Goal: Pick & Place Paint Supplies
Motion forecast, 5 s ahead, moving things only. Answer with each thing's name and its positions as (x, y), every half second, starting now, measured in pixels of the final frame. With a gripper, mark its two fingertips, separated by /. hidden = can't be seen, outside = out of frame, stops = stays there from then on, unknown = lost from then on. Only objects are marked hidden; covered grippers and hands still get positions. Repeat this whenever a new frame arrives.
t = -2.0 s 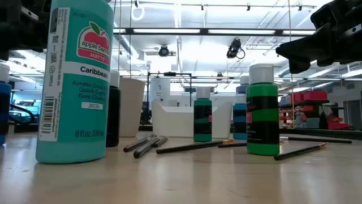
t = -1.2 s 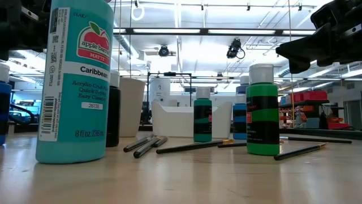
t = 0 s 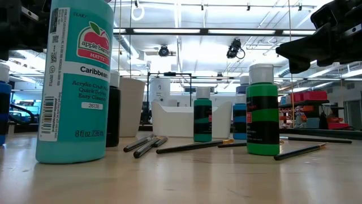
robot's left gripper: (100, 33)/(98, 30) (100, 32)/(98, 30) (100, 33)/(98, 30) (100, 33)/(98, 30) (100, 33)/(98, 30) (100, 32)/(98, 30) (100, 32)/(98, 30) (100, 32)/(98, 30) (103, 25)/(101, 23) (103, 24)/(101, 21) (107, 28)/(105, 23)

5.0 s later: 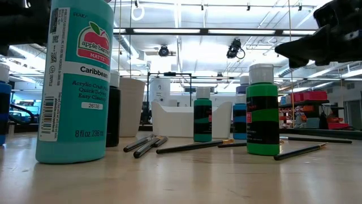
large purple paint bottle: (244, 107) (244, 107) (244, 107) (244, 107) (244, 107) (244, 106) (237, 95) (210, 72) (193, 102) (193, 107) (199, 107)
white plastic bin: (192, 121) (192, 121) (192, 121) (192, 121) (192, 121) (192, 121) (187, 121) (175, 120) (179, 120) (182, 120) (182, 120)
robot's left gripper: (107, 28)/(105, 23) (108, 34)/(106, 28) (108, 30)/(106, 25) (104, 12)/(102, 7) (120, 21)/(122, 16) (129, 40)/(132, 36) (129, 41)/(132, 39) (130, 32)/(133, 30) (130, 33)/(133, 31) (130, 34)/(133, 32) (130, 37)/(133, 34)
robot's right gripper: (277, 46)/(274, 48) outside (271, 24)/(271, 25) (257, 33)/(260, 38) (238, 61)/(243, 67) (236, 84)/(241, 87) (232, 63)/(234, 65) (197, 33)/(199, 37) (184, 81)/(188, 82) (185, 88)/(191, 89) (188, 72)/(195, 73)

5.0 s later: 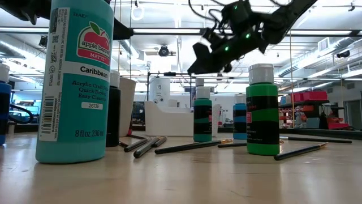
large turquoise paint bottle: (76, 75) (76, 75) (76, 75) (76, 75) (76, 75) (76, 74) (78, 74) (73, 74) (83, 68) (147, 45) (181, 56)
robot's left gripper: (130, 37)/(133, 34) (131, 15)/(123, 6) outside outside outside outside outside outside (112, 7)/outside outside (200, 9)/(202, 5)
robot's right gripper: (188, 72)/(195, 73) (203, 58)/(208, 60) (199, 52)/(202, 57) (197, 48)/(199, 53) (196, 43)/(198, 49) (195, 40)/(197, 46) (195, 40)/(197, 46) (195, 40)/(197, 46) (195, 38)/(196, 45) (196, 38)/(196, 45) (225, 38)/(223, 44)

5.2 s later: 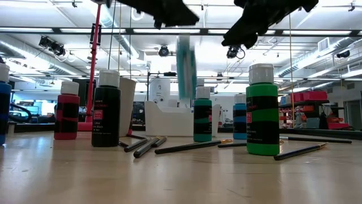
large turquoise paint bottle: (186, 70) (178, 103) (169, 123) (169, 124) (169, 124) (169, 124) (169, 124) (168, 109) (168, 83) (168, 54) (174, 37)
white plastic bin: (182, 120) (174, 121) stops
robot's left gripper: (195, 24)/(198, 21) (192, 57)/(193, 56) (189, 60)/(193, 59) (178, 85)/(183, 85) (174, 97)/(181, 97) (174, 122)/(181, 123) (174, 123)/(179, 125) (174, 109)/(180, 109) (175, 82)/(181, 80) (175, 46)/(181, 42) (183, 32)/(187, 26)
robot's right gripper: (224, 39)/(222, 46) (219, 37)/(218, 43) (219, 39)/(218, 45) (219, 39)/(218, 44) (217, 37)/(216, 42) (217, 36)/(216, 41) (217, 36)/(216, 41) (217, 37)/(216, 42) (216, 39)/(215, 44) (199, 46)/(201, 50) (201, 38)/(203, 40)

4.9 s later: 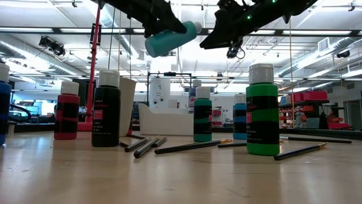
large turquoise paint bottle: (173, 39) (178, 29) (183, 19) (188, 15) (192, 15) (192, 17) (193, 28) (191, 46) (177, 62) (174, 93) (178, 103)
robot's left gripper: (182, 34)/(186, 29) (187, 20)/(191, 14) (192, 13)/(195, 6) (194, 4)/outside (200, 6)/outside (200, 6)/outside (192, 12)/(199, 9) (154, 13)/(162, 12) (140, 21)/(143, 17) (138, 25)/(141, 22) (138, 25)/(140, 22)
robot's right gripper: (200, 46)/(204, 47) (207, 20)/(208, 24) outside/(208, 6) outside outside outside (201, 5)/(201, 11) (198, 21)/(199, 25) (167, 39)/(171, 41) (168, 70)/(172, 71) (171, 82)/(176, 83)

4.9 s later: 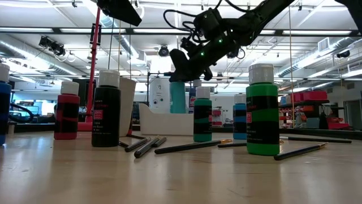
large turquoise paint bottle: (178, 103) (179, 104) (179, 104) (168, 94) (161, 89) (161, 102) (162, 107) stops
robot's left gripper: (138, 25)/(141, 22) (138, 25)/(141, 22) (139, 25)/(141, 22) (142, 28)/(144, 27) (146, 23)/(148, 21) (147, 23)/(149, 21) (147, 23)/(149, 21) (146, 23)/(148, 22) (144, 28)/(143, 23) (127, 14)/(116, 1) outside
robot's right gripper: (170, 81)/(175, 83) (172, 84)/(177, 85) (171, 83)/(176, 84) (162, 70)/(166, 72) (159, 67)/(164, 69) (156, 82)/(161, 84) (156, 86)/(162, 88) (154, 82)/(162, 85) (154, 67)/(161, 70) (151, 53)/(158, 57) (150, 50)/(157, 54)

